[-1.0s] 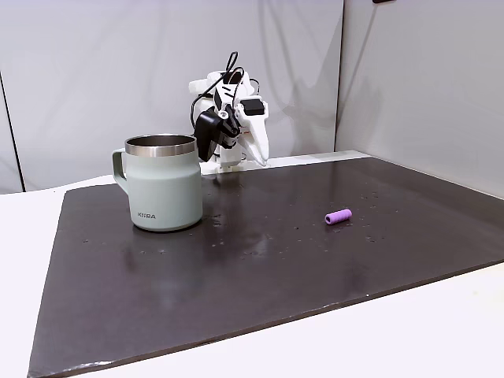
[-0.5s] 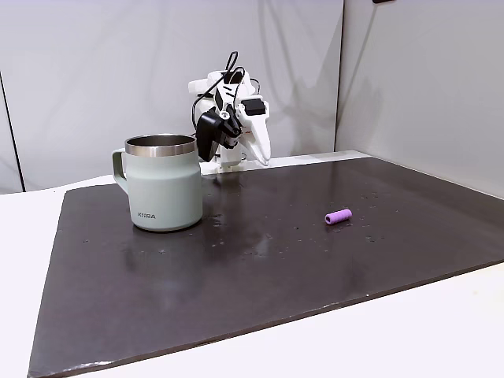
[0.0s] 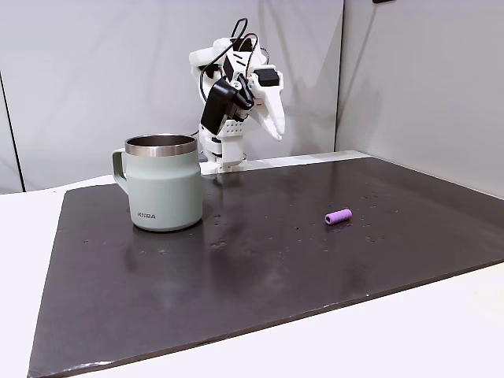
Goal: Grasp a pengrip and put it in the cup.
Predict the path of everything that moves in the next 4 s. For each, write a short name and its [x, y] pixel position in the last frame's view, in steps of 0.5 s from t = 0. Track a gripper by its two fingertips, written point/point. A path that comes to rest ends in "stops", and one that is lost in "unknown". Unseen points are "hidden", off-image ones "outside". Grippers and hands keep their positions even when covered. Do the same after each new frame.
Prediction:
purple pen grip: [338, 217] [338, 217] [338, 217] [338, 217] [336, 208] [330, 165] [310, 129] [237, 120] [164, 111]
white robot gripper: [282, 134]/[280, 139] [309, 149]/[298, 154] [321, 176]/[308, 175] [333, 203]/[318, 196] [342, 216]/[327, 205] [336, 169]/[326, 162] [317, 131]/[311, 127] [242, 122]/[240, 119] [167, 113]/[169, 111]

